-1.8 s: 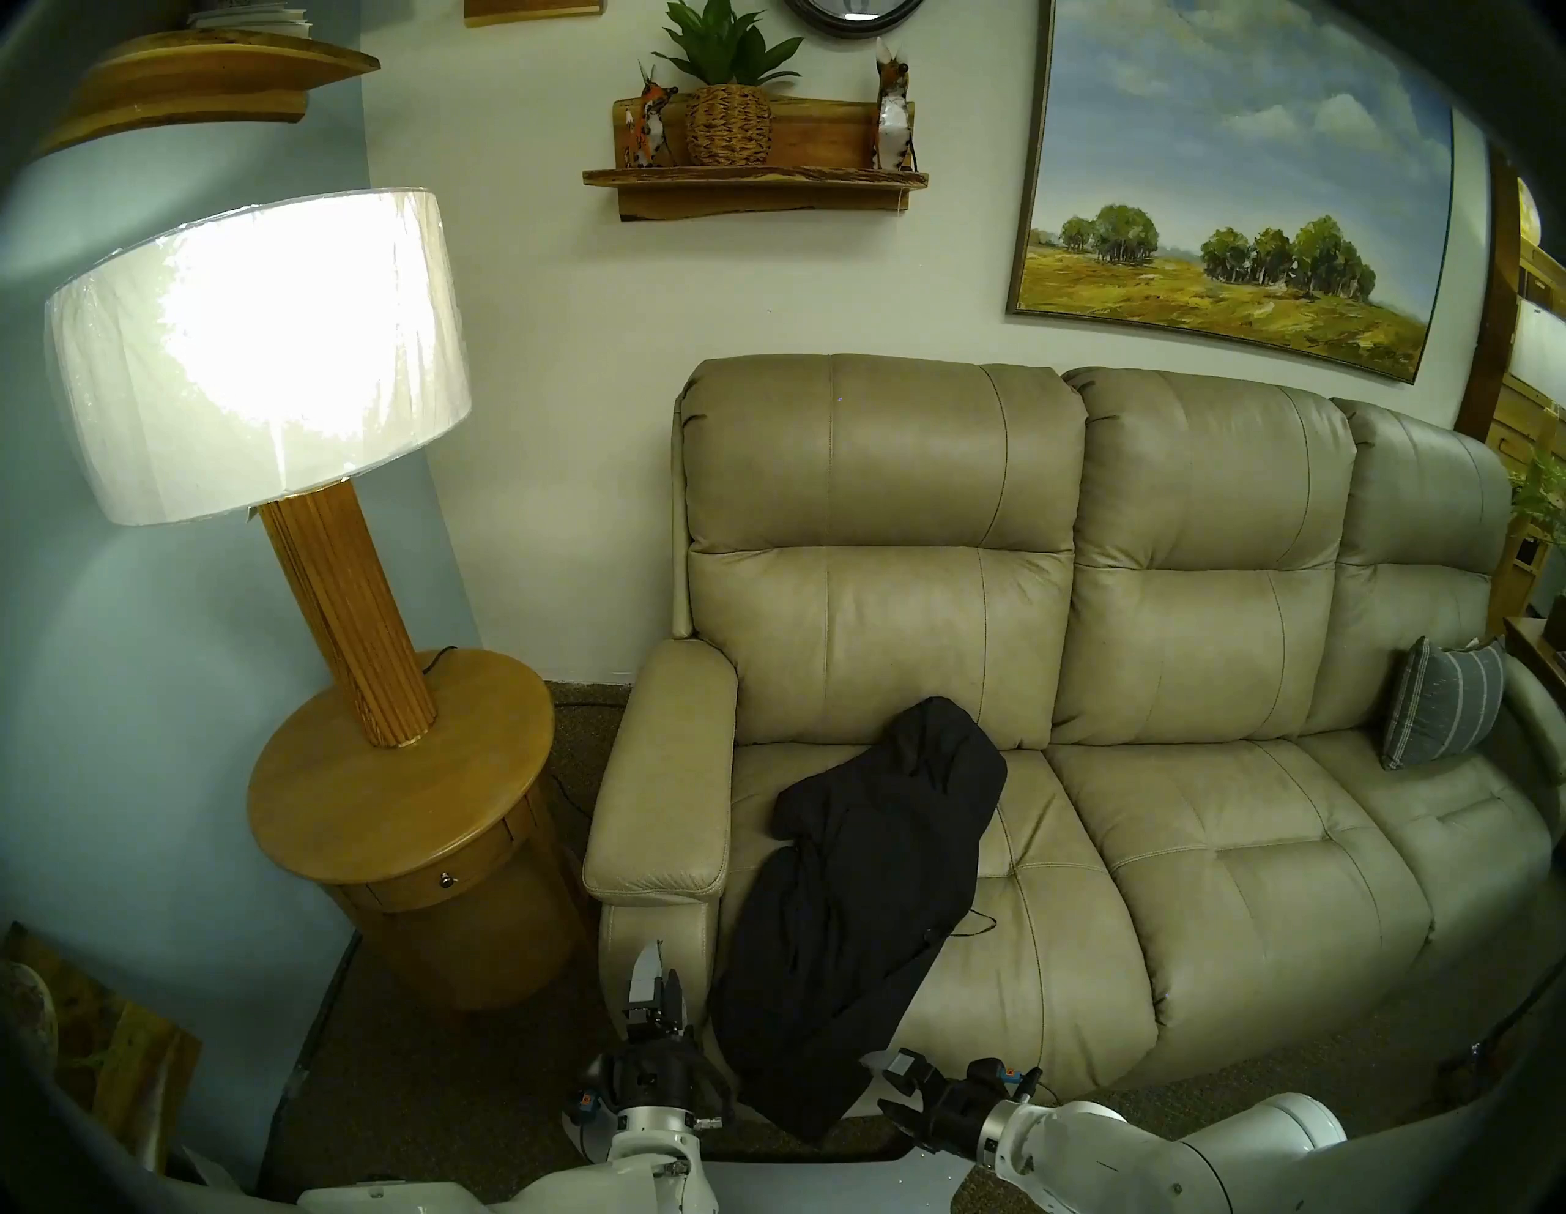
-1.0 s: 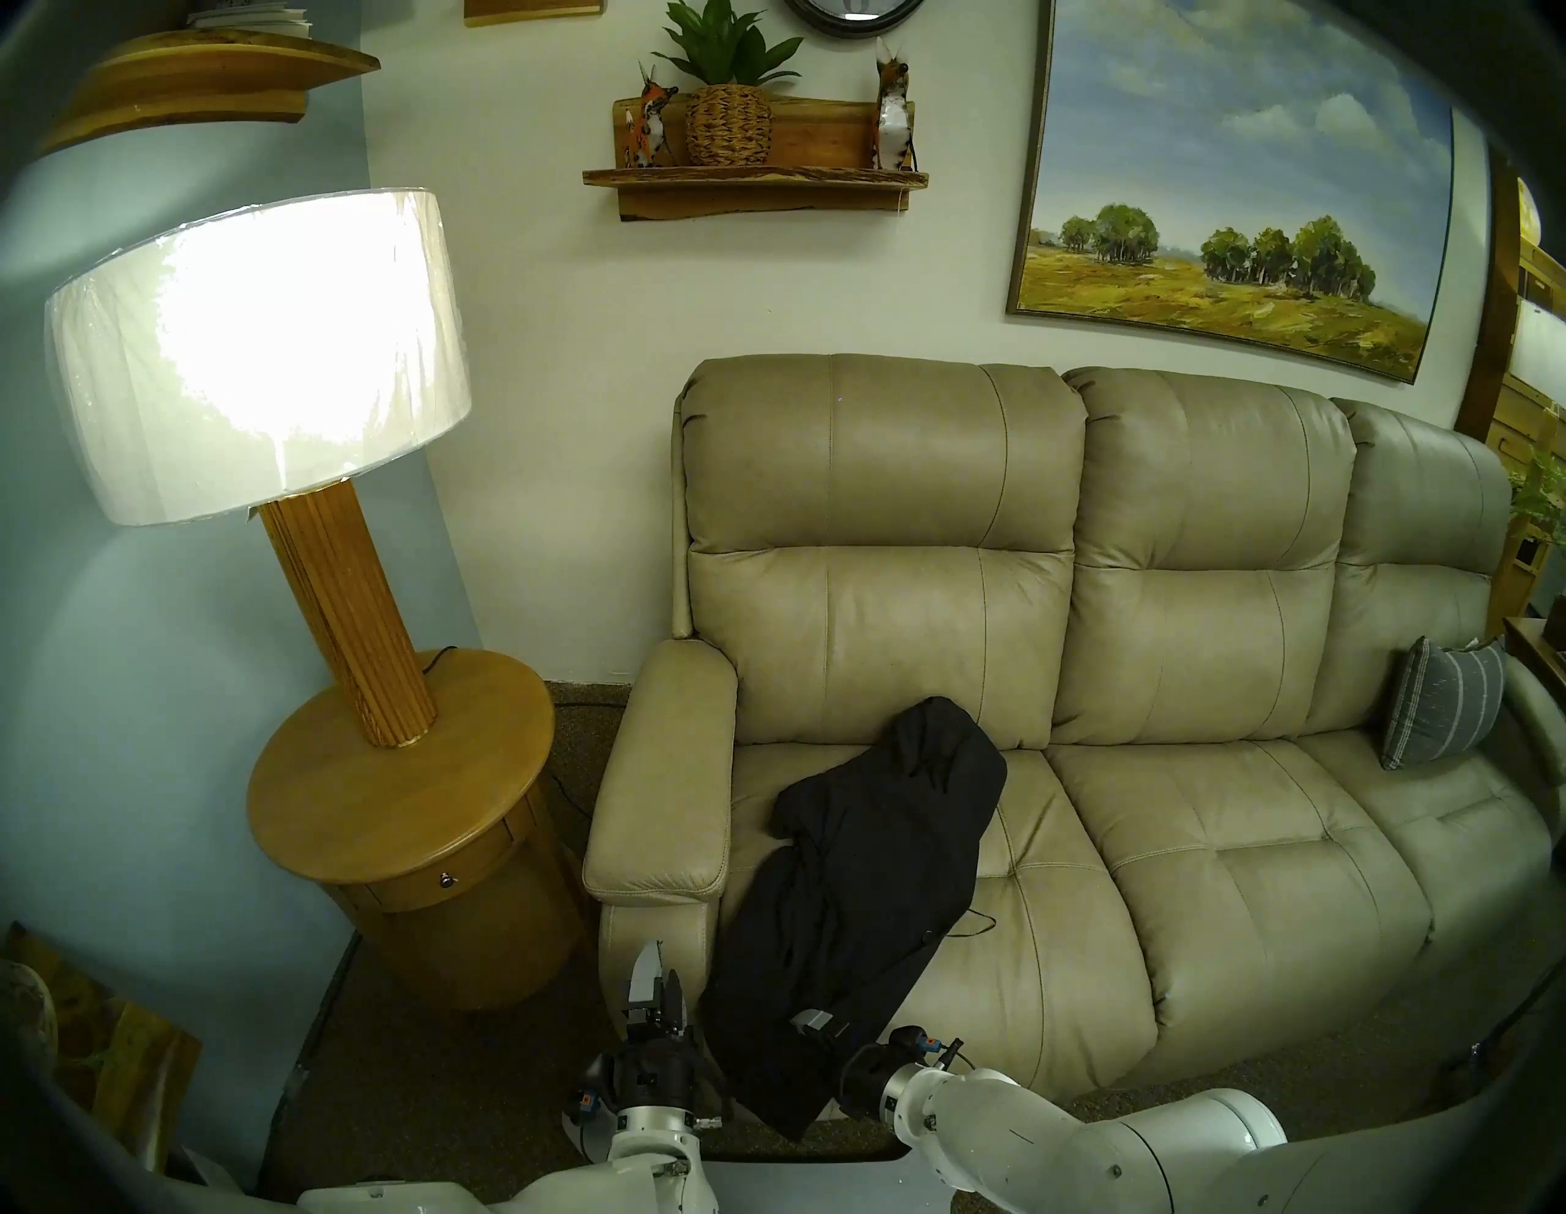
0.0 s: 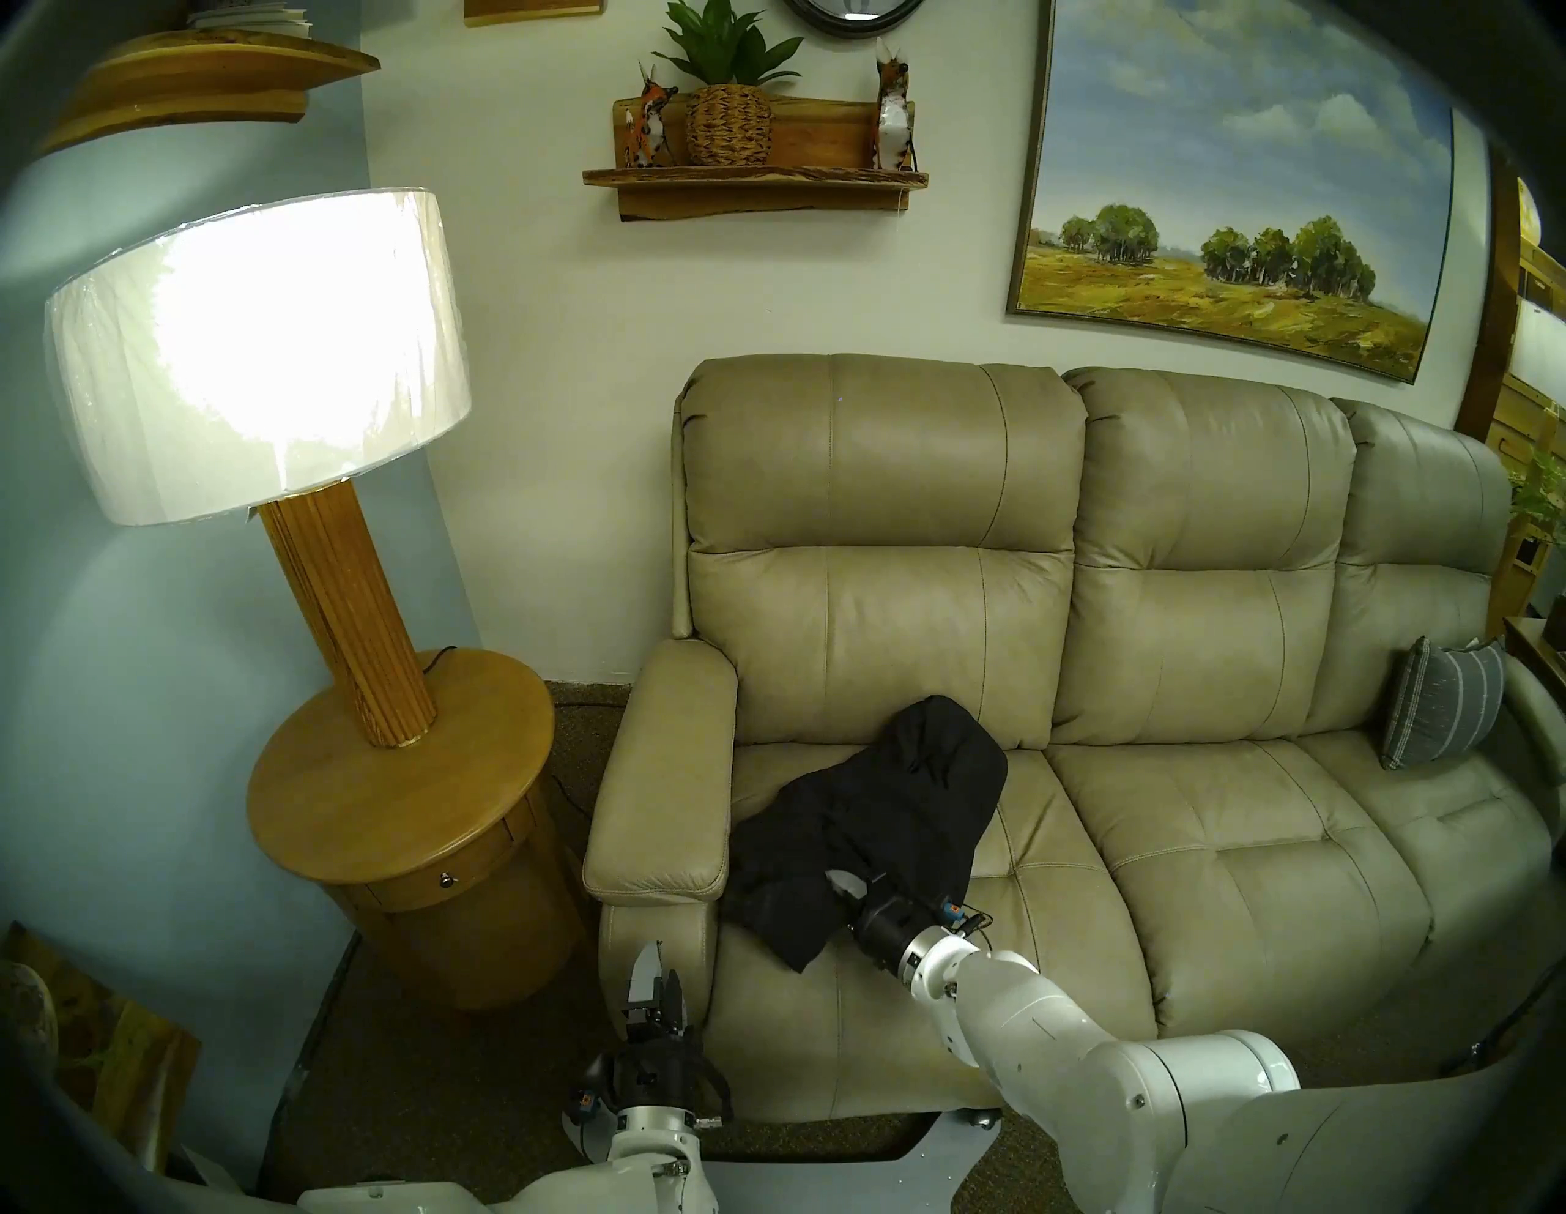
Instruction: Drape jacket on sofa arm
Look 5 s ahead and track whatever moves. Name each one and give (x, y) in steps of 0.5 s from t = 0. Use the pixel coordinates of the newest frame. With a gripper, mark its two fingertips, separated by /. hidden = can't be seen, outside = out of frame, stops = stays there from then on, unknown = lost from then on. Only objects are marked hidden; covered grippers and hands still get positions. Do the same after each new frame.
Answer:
black jacket: (869, 827) (830, 814) (791, 801) (760, 800) (748, 811) (749, 815) (754, 818) stops
robot's right gripper: (826, 882)/(826, 876) (770, 809)/(769, 804) (663, 769)/(661, 765) (579, 803)/(575, 799) (549, 823)/(544, 820) (555, 833)/(541, 825) (568, 841)/(520, 812) (576, 851)/(528, 819) (599, 857)/(549, 825) (612, 843)/(571, 802) (686, 828)/(652, 787)

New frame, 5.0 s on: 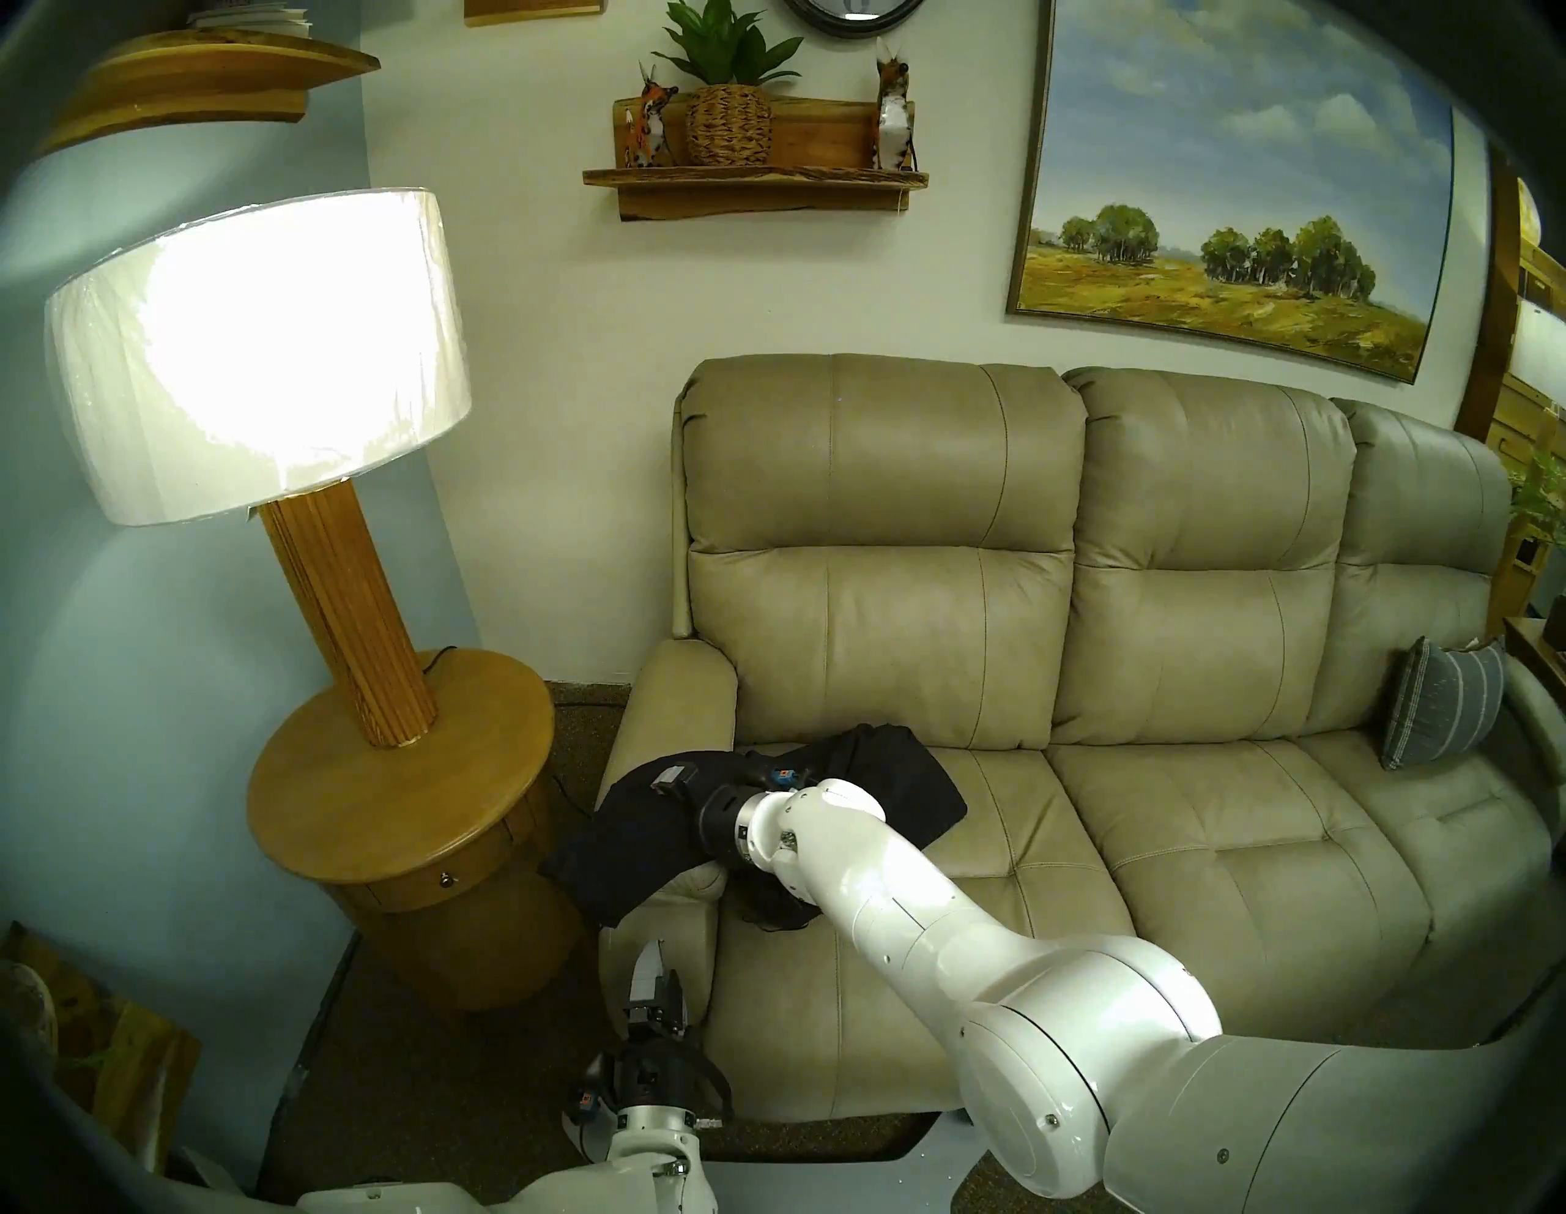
black jacket: (763, 822) (773, 825) (777, 832) (781, 840) (786, 847) (791, 840) (800, 824) (773, 794) (713, 780) (688, 786) (689, 790)
robot's left gripper: (674, 973)/(655, 942) (674, 973)/(655, 942) (674, 973)/(655, 942) (674, 974)/(656, 943) (676, 962)/(657, 930) (682, 926)/(663, 889) (710, 856)/(705, 844) (633, 746)/(628, 739) (486, 761)/(481, 754) (467, 831)/(456, 820) (508, 865)/(472, 829)
robot's right gripper: (686, 828)/(652, 787) (704, 836)/(674, 793) (758, 912)/(730, 868) (808, 909)/(786, 864) (871, 920)/(857, 872) (893, 991)/(888, 940) (889, 1026)/(887, 972) (883, 1038)/(881, 984) (891, 1070)/(887, 1014) (880, 1084)/(874, 1029) (880, 1081)/(873, 1026)

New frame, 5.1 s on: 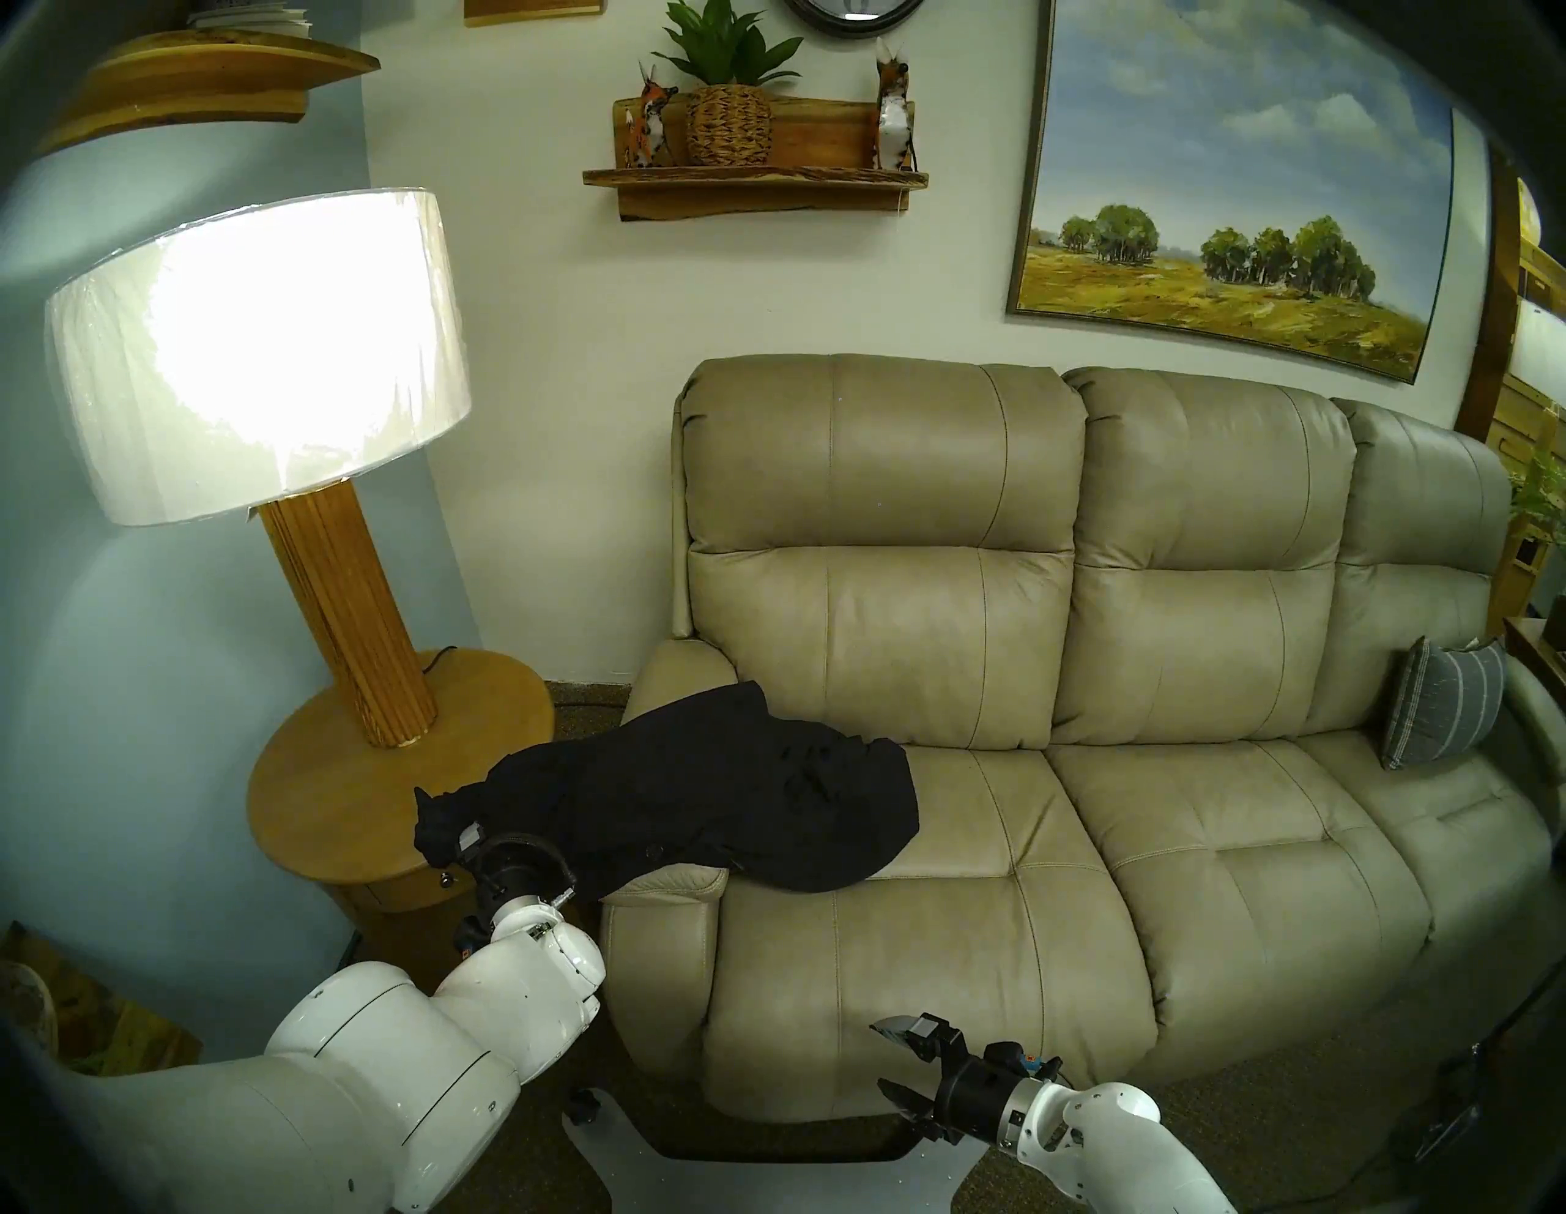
black jacket: (690, 791) (690, 791) (690, 793) (697, 795) (724, 795) stops
robot's left gripper: (509, 865)/(474, 830) (512, 864)/(477, 829) (521, 873)/(489, 839) (545, 896)/(507, 863) (564, 926)/(526, 891) (559, 930)/(521, 900) (597, 950)/(560, 925) (682, 878)/(651, 859) (704, 866)/(688, 844) (683, 914)/(672, 882) (685, 923)/(676, 887)
robot's right gripper: (879, 1079)/(872, 1025) (877, 1068)/(871, 1014) (877, 1063)/(872, 1009) (880, 1062)/(875, 1008) (879, 1061)/(875, 1007) (881, 1062)/(876, 1008) (879, 1059)/(875, 1005) (877, 1047)/(875, 993) (904, 992)/(914, 940) (906, 978)/(918, 926) (892, 994)/(899, 941)

